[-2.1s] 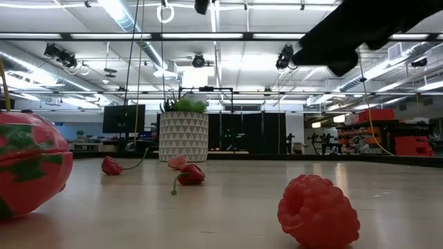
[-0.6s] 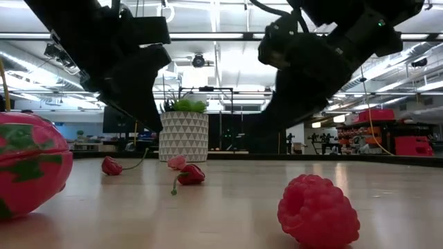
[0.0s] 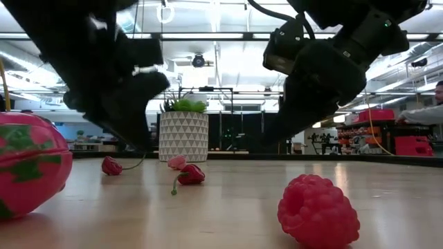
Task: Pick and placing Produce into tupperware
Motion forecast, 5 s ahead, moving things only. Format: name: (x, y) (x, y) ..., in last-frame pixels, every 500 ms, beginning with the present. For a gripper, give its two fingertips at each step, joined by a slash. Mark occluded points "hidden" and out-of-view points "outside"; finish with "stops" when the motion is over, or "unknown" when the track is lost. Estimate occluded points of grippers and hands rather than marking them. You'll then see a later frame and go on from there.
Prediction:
red pepper with green stem: (113, 166) (115, 166) (154, 105) (193, 47) (207, 28) (217, 17) (223, 14) (229, 11) (229, 13) (241, 45) (340, 62)
robot's left gripper: (142, 146)/(149, 149) (145, 159)/(150, 162) (169, 131)/(169, 131) (218, 31)/(219, 31) (235, 7)/(236, 6) (240, 14)/(241, 13) (247, 1)/(247, 0) outside outside outside outside
robot's right gripper: (262, 146)/(261, 148) (264, 148)/(263, 149) (263, 142)/(263, 144) outside/(241, 9) (235, 9)/(232, 31) outside/(221, 24) outside/(221, 25) (221, 2)/(221, 23) (220, 11)/(221, 20) (232, 45)/(232, 51) (326, 63)/(322, 71)

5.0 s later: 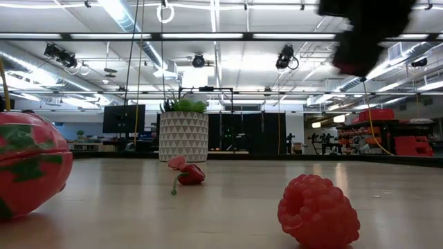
red pepper with green stem: (190, 176) (190, 176) (190, 176) (190, 176) (192, 176) (196, 176) (201, 176) (213, 175) (232, 173) (246, 175) (246, 175)
robot's right gripper: (344, 64)/(340, 73) outside outside (370, 19)/(346, 46) (231, 97)/(228, 110) (163, 128)/(170, 136) (181, 184)/(186, 179) (198, 190)/(203, 185) (204, 172)/(205, 172) (216, 121)/(217, 122) (242, 183)/(239, 176)

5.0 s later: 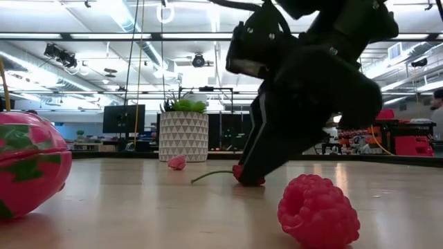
robot's right gripper: (242, 183)/(239, 176) (241, 181)/(241, 178) (376, 108)/(373, 108) outside outside outside/(380, 10) (382, 21)/(313, 70) (335, 121)/(274, 135) (351, 108)/(282, 129) (307, 133)/(260, 144) (300, 198)/(254, 180)

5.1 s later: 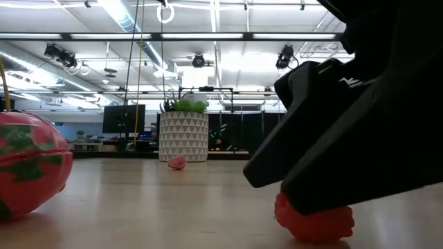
red raspberry: (314, 209) (306, 205) (299, 175) hidden hidden hidden hidden hidden hidden hidden hidden
robot's right gripper: (292, 198)/(251, 180) (330, 244)/(285, 215) (299, 224)/(279, 211) outside/(442, 116) outside outside (377, 33)/(364, 49) (266, 88)/(269, 97) (202, 87)/(208, 94) (170, 153)/(180, 152) (171, 174)/(181, 173)

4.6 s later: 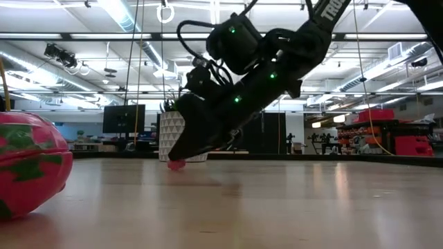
small pink fruit: (176, 163) (174, 163) (172, 162) (241, 134) (310, 107) hidden hidden hidden hidden hidden hidden
pink and green dragon fruit: (21, 165) (21, 165) (21, 165) (21, 165) (21, 165) (21, 165) (21, 165) (21, 165) (21, 165) (26, 162) (31, 160)
robot's right gripper: (170, 158)/(180, 158) (170, 171)/(179, 170) (165, 164)/(171, 165) (198, 160)/(201, 160) outside outside outside outside outside/(287, 47) outside/(127, 39) outside/(72, 124)

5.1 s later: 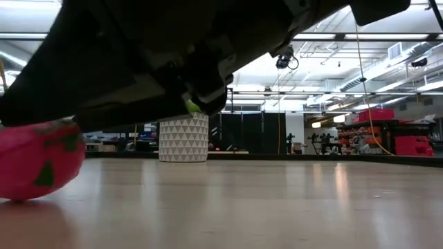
pink and green dragon fruit: (32, 159) (19, 162) (23, 164) (30, 164) (38, 164) (39, 165) (34, 167) (54, 165) hidden hidden hidden
robot's right gripper: (3, 112)/(73, 124) (25, 140)/(83, 138) outside/(16, 110) outside outside/(94, 22) outside/(52, 75) outside/(12, 156) outside/(46, 187) (35, 183)/(77, 174) (319, 132)/(298, 131) outside

